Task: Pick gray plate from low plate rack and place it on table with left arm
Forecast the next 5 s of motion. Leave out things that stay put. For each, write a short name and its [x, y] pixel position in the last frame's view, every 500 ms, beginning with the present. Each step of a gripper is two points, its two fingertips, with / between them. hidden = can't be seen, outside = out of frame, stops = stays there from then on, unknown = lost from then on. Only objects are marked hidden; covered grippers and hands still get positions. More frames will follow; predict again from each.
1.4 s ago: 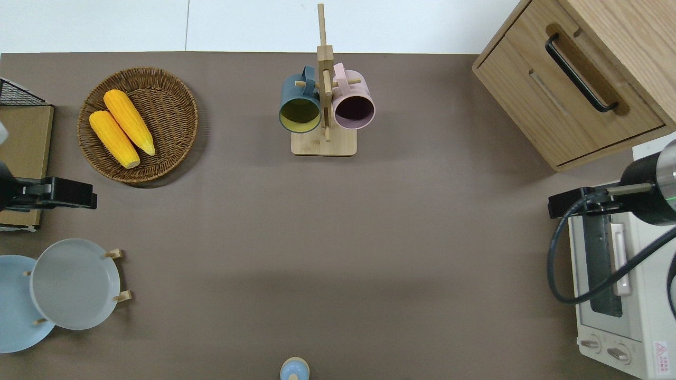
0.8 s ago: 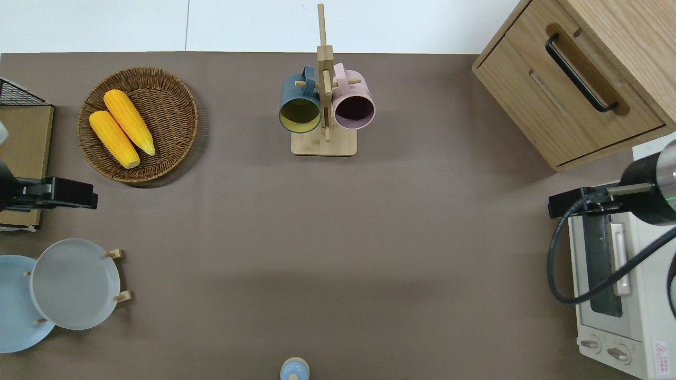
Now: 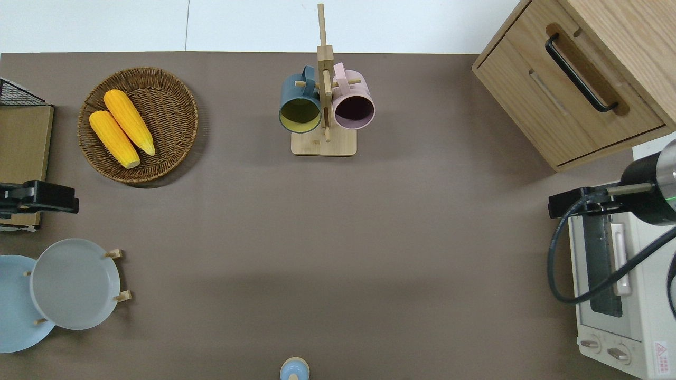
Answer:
gray plate: [75, 284] [75, 284] [75, 284] [75, 284] [75, 284] [75, 284] [75, 283] [75, 282] [72, 280] [67, 277] [63, 274]
left gripper: [78, 201]/[78, 209] [27, 230]/[27, 237] [37, 253]/[37, 259] [53, 268]/[53, 273] [60, 276]/[61, 279] [64, 280]/[66, 283] [62, 279]/[63, 282] [60, 277]/[61, 280] [56, 274]/[57, 277] [50, 270]/[52, 273] [45, 265]/[47, 269]

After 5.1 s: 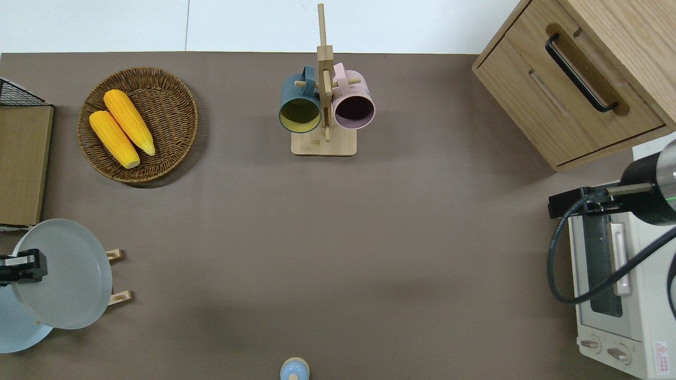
gray plate: [62, 273] [119, 267] [168, 265] [200, 274] [214, 275] [219, 279] [221, 275] stops
left gripper: [44, 265]/[47, 268] [99, 257]/[100, 261] [148, 253]/[149, 257] [184, 260]/[184, 264] [198, 262]/[198, 266] [206, 265]/[205, 269] [208, 264]/[206, 269] [199, 249]/[197, 255] [184, 231]/[182, 239] [145, 216]/[143, 225] [119, 212]/[118, 222]

